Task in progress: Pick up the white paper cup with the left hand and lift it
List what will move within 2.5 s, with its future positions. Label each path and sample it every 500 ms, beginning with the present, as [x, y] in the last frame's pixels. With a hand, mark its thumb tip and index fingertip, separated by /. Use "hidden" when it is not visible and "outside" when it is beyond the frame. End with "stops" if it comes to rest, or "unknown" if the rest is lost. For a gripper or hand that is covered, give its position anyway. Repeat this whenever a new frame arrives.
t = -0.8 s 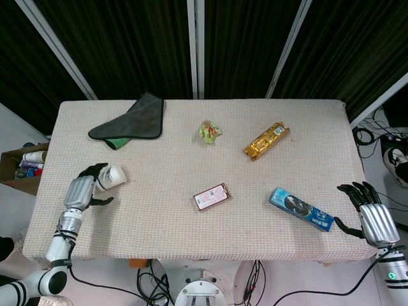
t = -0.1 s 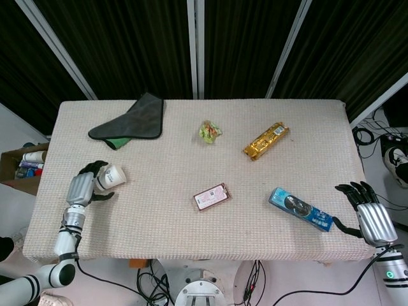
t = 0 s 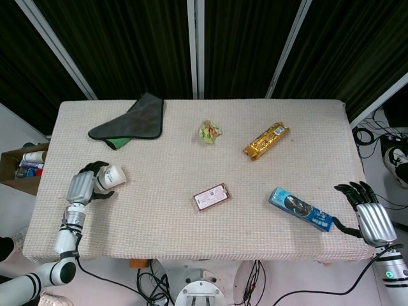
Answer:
white paper cup: [111, 177] [106, 175] [120, 169] [128, 166] hidden [147, 170]
left hand: [114, 192]/[108, 164] [101, 185]/[104, 164] [113, 177]/[119, 154] [125, 171]/[133, 146] [131, 168]/[138, 143] [119, 168]/[118, 140]

